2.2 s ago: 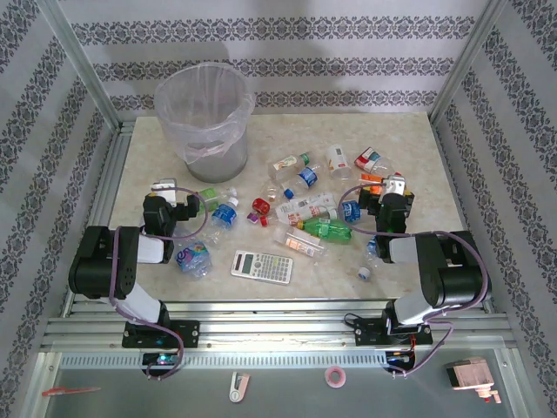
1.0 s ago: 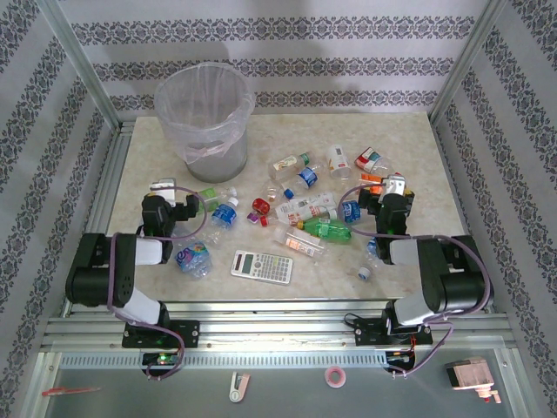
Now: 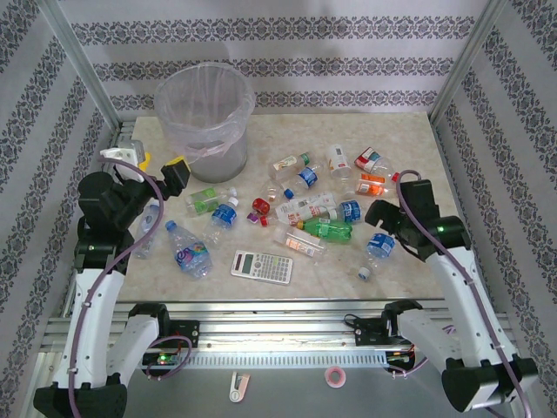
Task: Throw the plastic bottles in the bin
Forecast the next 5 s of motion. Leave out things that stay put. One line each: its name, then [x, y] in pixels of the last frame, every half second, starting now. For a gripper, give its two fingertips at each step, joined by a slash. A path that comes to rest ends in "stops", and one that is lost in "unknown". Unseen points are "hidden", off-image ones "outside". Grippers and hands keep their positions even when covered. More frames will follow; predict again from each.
small blue-label water bottle: [374, 253] [374, 253] [374, 254] [373, 255] [369, 236] [359, 193] [339, 183] [334, 184] [333, 183] [318, 170] [277, 135]
robot's left gripper: [151, 155]/[183, 158] [187, 171]/[215, 182] [234, 188]/[259, 205] [252, 189]/[276, 208] [273, 193]/[295, 210] [309, 192]/[326, 208] [322, 196]/[336, 207] [329, 210]/[338, 216] [332, 211]/[336, 214] [321, 200]/[326, 202] [276, 165]/[282, 166]
robot's right gripper: [376, 214]/[407, 230] [376, 241]/[403, 260] [371, 235]/[393, 253] [372, 238]/[387, 250] [375, 223]/[388, 234] [355, 172]/[367, 180] [335, 164]/[347, 171] [332, 164]/[344, 170] [331, 160]/[348, 170] [328, 154]/[353, 166] [334, 156]/[360, 168]

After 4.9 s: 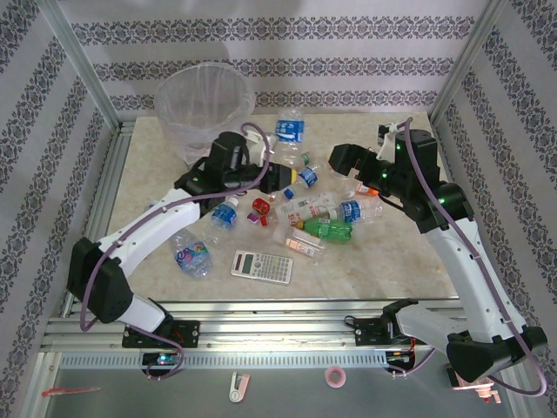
small blue-label water bottle: [288, 145] [233, 96] [191, 57] [175, 40] [197, 75] [207, 138] hidden hidden hidden hidden hidden
robot's left gripper: [289, 173]/[295, 175] [235, 124]/[244, 126] [183, 71]/[196, 74] [176, 48]/[189, 50] [191, 97]/[222, 95] [179, 57]/[214, 55] [217, 72]/[248, 83] [231, 90]/[260, 105] [236, 95]/[265, 111] [238, 97]/[267, 114] [246, 101]/[275, 118]
robot's right gripper: [333, 155]/[359, 167] [336, 157]/[362, 169] [336, 153]/[362, 164] [343, 150]/[368, 163] [347, 153]/[372, 166] [352, 161]/[377, 176] [355, 191]/[380, 209] [368, 197]/[386, 222] [366, 197]/[380, 222] [365, 199]/[377, 222] [366, 204]/[374, 220]

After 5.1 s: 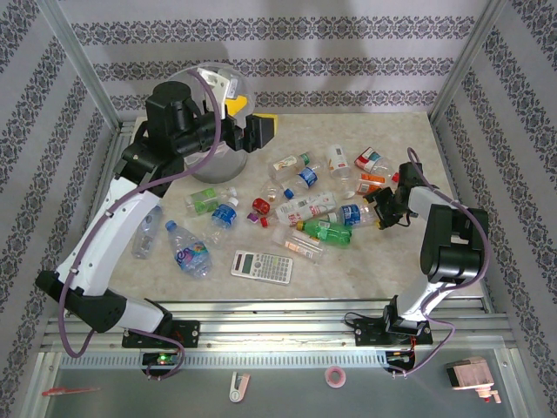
clear bottle with blue label and white cap: [357, 214] [365, 212] [370, 198] [373, 178] [357, 168] [351, 170] [347, 172] [346, 172] [343, 168] [329, 146] [288, 93]
robot's left gripper: [247, 101]/[275, 119] [261, 114]/[288, 129] [286, 130]/[309, 144] [314, 161]/[332, 177] [322, 179]/[335, 193] [324, 185]/[334, 195] [327, 189]/[333, 195] [328, 191]/[332, 195] [327, 187]/[331, 190] [313, 168]/[318, 171] [277, 122]/[284, 125]
robot's right gripper: [366, 204]/[374, 220] [379, 200]/[386, 216] [383, 186]/[390, 203] [385, 157]/[396, 171] [369, 146]/[382, 155] [356, 148]/[369, 156] [354, 149]/[367, 156] [353, 149]/[367, 156] [348, 145]/[372, 155] [349, 147]/[373, 156] [350, 153]/[374, 163]

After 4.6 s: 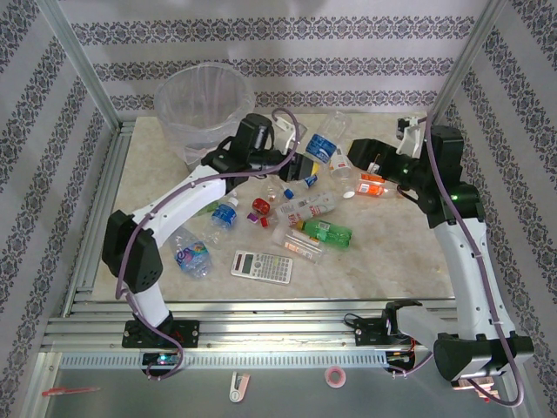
clear bottle with blue label and white cap: [326, 141] [278, 81] [240, 59] [202, 37] [186, 23] [203, 123] hidden hidden hidden hidden hidden
robot's left gripper: [310, 164]/[315, 167] [270, 113]/[277, 116] [215, 64]/[227, 70] [180, 49]/[194, 54] [179, 47]/[193, 50] [191, 96]/[215, 95] [177, 64]/[210, 64] [196, 71]/[226, 76] [223, 78]/[252, 92] [229, 86]/[257, 99] [230, 84]/[258, 98]
robot's right gripper: [350, 148]/[373, 157] [350, 153]/[373, 164] [350, 154]/[373, 166] [348, 155]/[371, 167] [348, 155]/[371, 167] [348, 155]/[371, 167] [351, 163]/[374, 179] [357, 175]/[378, 195] [374, 178]/[397, 199] [366, 190]/[397, 183] [368, 201]/[391, 182]

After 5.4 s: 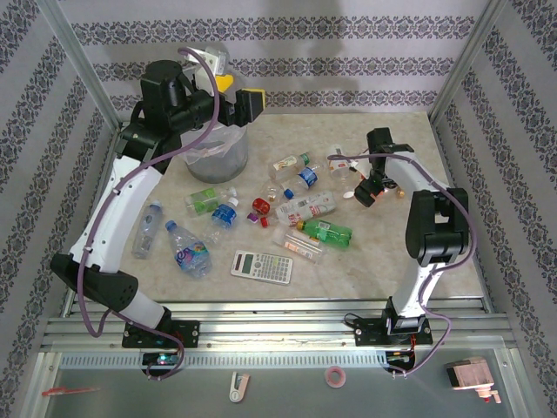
orange-label bottle: [378, 186] [378, 186] [378, 191] [376, 197] [375, 200] [375, 186] [370, 161] [364, 137] [359, 123] [354, 127] [351, 130]
robot's left gripper: [233, 80]/[262, 93] [230, 73]/[261, 86] [231, 74]/[262, 86] [236, 82]/[265, 93] [231, 83]/[262, 96] [238, 92]/[267, 105] [279, 120]/[304, 135] [317, 147]/[338, 157] [327, 147]/[346, 156] [335, 155]/[346, 161] [339, 160]/[345, 165]
robot's right gripper: [367, 198]/[387, 178] [362, 193]/[380, 173] [360, 195]/[377, 180] [359, 203]/[375, 192] [361, 202]/[373, 195] [375, 181]/[390, 178] [378, 138]/[395, 139] [356, 114]/[370, 116] [344, 116]/[356, 116] [338, 120]/[350, 120] [336, 123]/[347, 123]

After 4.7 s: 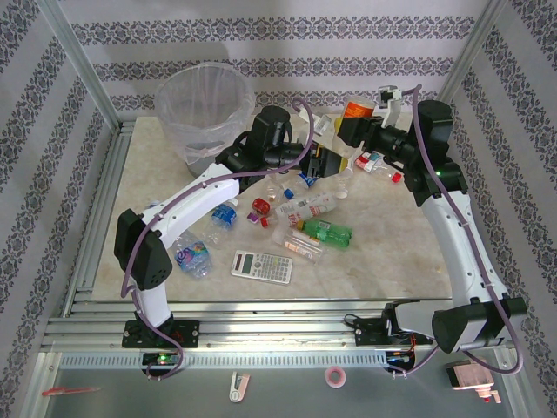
orange-label bottle: [352, 129] [351, 130] [351, 132] [342, 125] [309, 109] [260, 75] [211, 41] [193, 39] [197, 57] [201, 84] [208, 124]
robot's left gripper: [338, 158]/[346, 163] [339, 161]/[345, 165] [339, 162]/[345, 167] [331, 155]/[338, 159] [303, 136]/[310, 138] [258, 106]/[266, 107] [212, 64]/[226, 68] [176, 46]/[193, 51] [187, 55]/[202, 58] [184, 85]/[216, 80] [180, 65]/[213, 62]
robot's right gripper: [336, 122]/[347, 121] [335, 124]/[346, 124] [334, 125]/[347, 125] [331, 126]/[351, 125] [333, 133]/[354, 130] [333, 140]/[355, 138] [334, 145]/[356, 143] [334, 145]/[357, 143] [334, 145]/[357, 143] [337, 150]/[361, 149] [344, 153]/[367, 156]

